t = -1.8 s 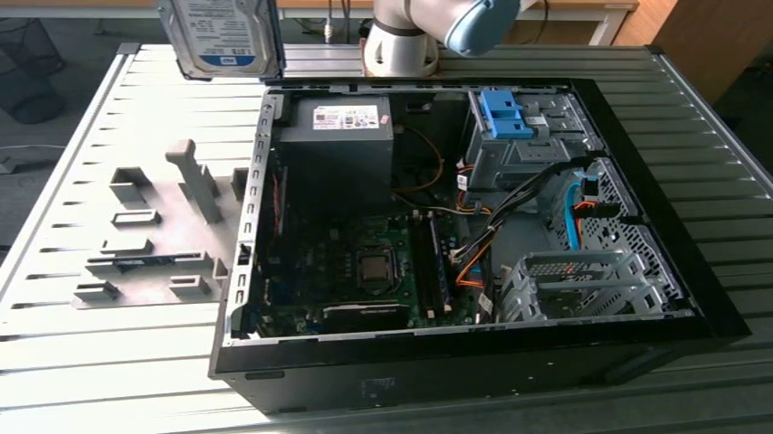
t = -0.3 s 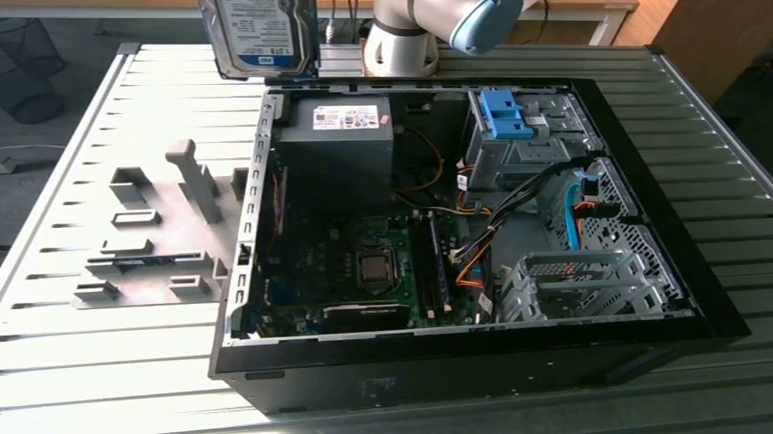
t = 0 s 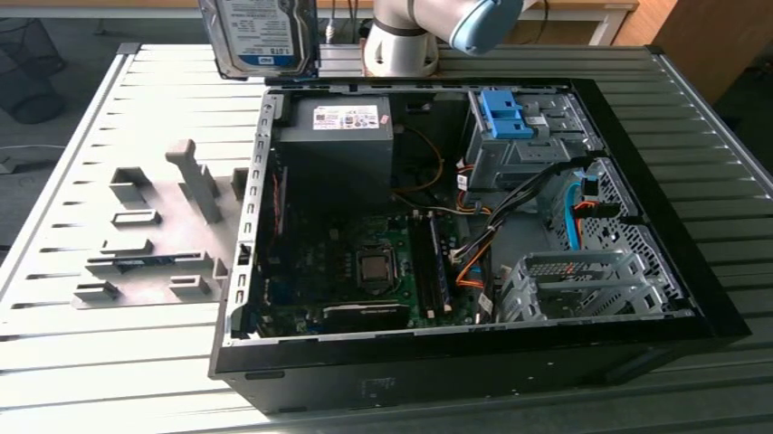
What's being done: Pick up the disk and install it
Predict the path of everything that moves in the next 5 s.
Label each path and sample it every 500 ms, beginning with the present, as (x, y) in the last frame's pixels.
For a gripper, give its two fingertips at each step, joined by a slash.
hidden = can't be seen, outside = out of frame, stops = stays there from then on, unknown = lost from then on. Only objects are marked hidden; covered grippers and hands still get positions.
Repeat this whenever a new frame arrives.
hard disk in blue caddy: (260, 19) (259, 22) (257, 26) (255, 31) (253, 39) (251, 45) (250, 49) (260, 51) (276, 51) (293, 51) (315, 51)
black two-finger gripper: outside outside outside outside outside outside (194, 6)/(201, 0) (206, 6)/(212, 0) (225, 7)/(230, 0) (245, 7)/(249, 0) (271, 7)/(273, 0)

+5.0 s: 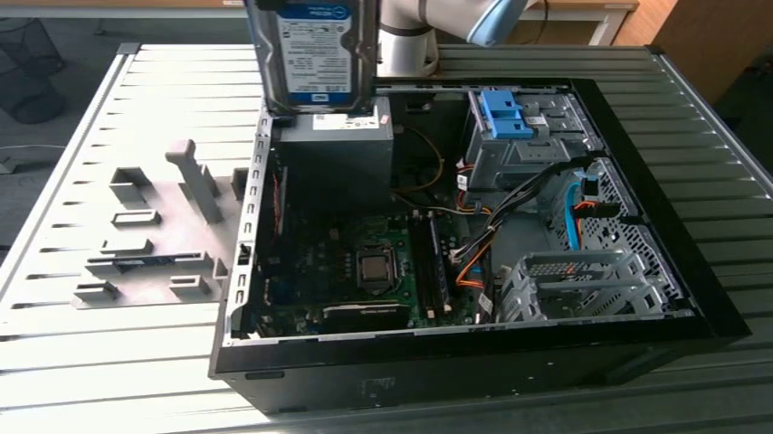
hard disk in blue caddy: (315, 51) (342, 51) (368, 51) (394, 51) (396, 51) (397, 51) (400, 51) (405, 51) (408, 53) (411, 57) (414, 61)
black two-finger gripper: (271, 7)/(273, 0) (301, 7)/(302, 0) (330, 8)/(331, 0) (359, 8)/(359, 0) (361, 8)/(361, 0) (362, 8)/(362, 0) (364, 8)/(364, 0) (370, 8)/(370, 0) (373, 12)/(373, 2) (375, 16)/(375, 5) (378, 21)/(378, 8)

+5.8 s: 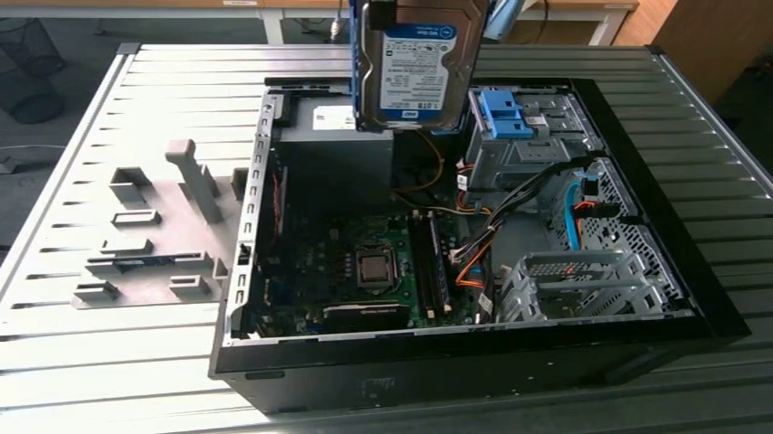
hard disk in blue caddy: (418, 66) (421, 70) (424, 74) (427, 78) (429, 80) (429, 80) (430, 83) (432, 90) (435, 98) (437, 107) (440, 115)
black two-finger gripper: (382, 28)/(382, 13) (385, 33)/(385, 18) (389, 38)/(388, 22) (392, 43)/(391, 27) (394, 45)/(393, 29) (394, 45)/(393, 30) (395, 49)/(393, 33) (396, 57)/(395, 39) (398, 66)/(397, 48) (400, 76)/(399, 58) (402, 86)/(401, 67)

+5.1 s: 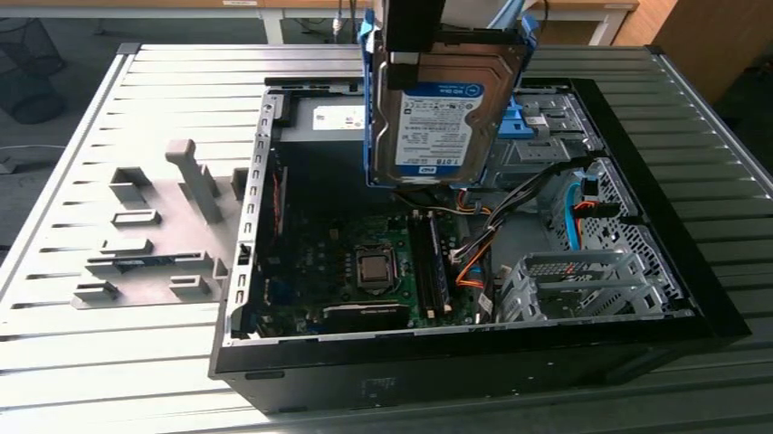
hard disk in blue caddy: (441, 117) (451, 121) (462, 125) (471, 128) (474, 138) (478, 151) (489, 159) (505, 164) (528, 165) (534, 174) (542, 179)
black two-finger gripper: (402, 88)/(401, 69) (413, 93)/(411, 74) (426, 97)/(423, 77) (438, 101)/(434, 81) (440, 113)/(437, 93) (444, 129)/(441, 107) (454, 140)/(450, 117) (471, 146)/(465, 123) (496, 147)/(490, 124) (503, 157)/(497, 134) (514, 163)/(507, 139)

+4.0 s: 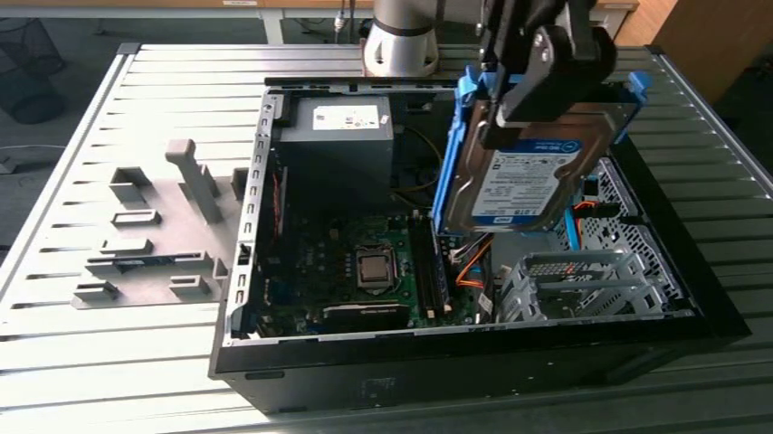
hard disk in blue caddy: (528, 165) (534, 174) (542, 179) (551, 181) (565, 184) (579, 187) (593, 190) (604, 193) (612, 198) (619, 202) (625, 205)
black two-finger gripper: (496, 147)/(490, 124) (503, 157)/(497, 134) (514, 163)/(507, 139) (527, 166)/(518, 142) (545, 169)/(536, 145) (564, 172)/(554, 148) (583, 175)/(573, 151) (598, 180)/(587, 155) (607, 186)/(596, 161) (617, 192)/(605, 166) (624, 196)/(612, 171)

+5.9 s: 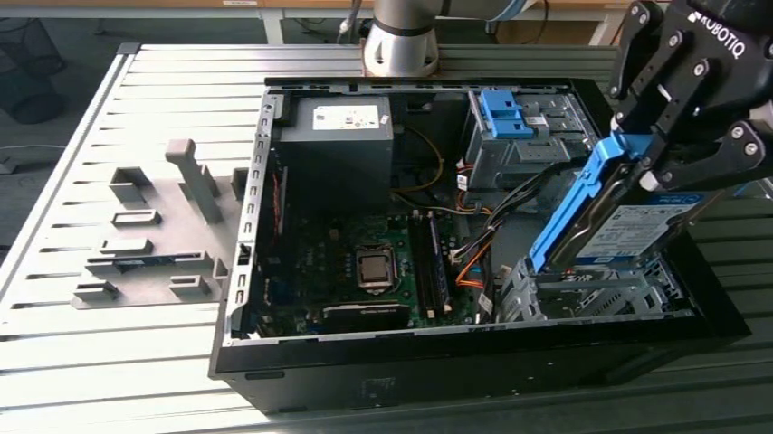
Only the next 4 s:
hard disk in blue caddy: (635, 211) (633, 212) (631, 214) (630, 216) (628, 219) (626, 222) (624, 224) (621, 227) (617, 230)
black two-finger gripper: (638, 203)/(624, 177) (635, 204)/(622, 179) (633, 206)/(619, 180) (630, 208)/(617, 183) (628, 212)/(614, 186) (626, 215)/(612, 189) (623, 216)/(610, 191) (620, 219)/(606, 194) (616, 224)/(603, 199)

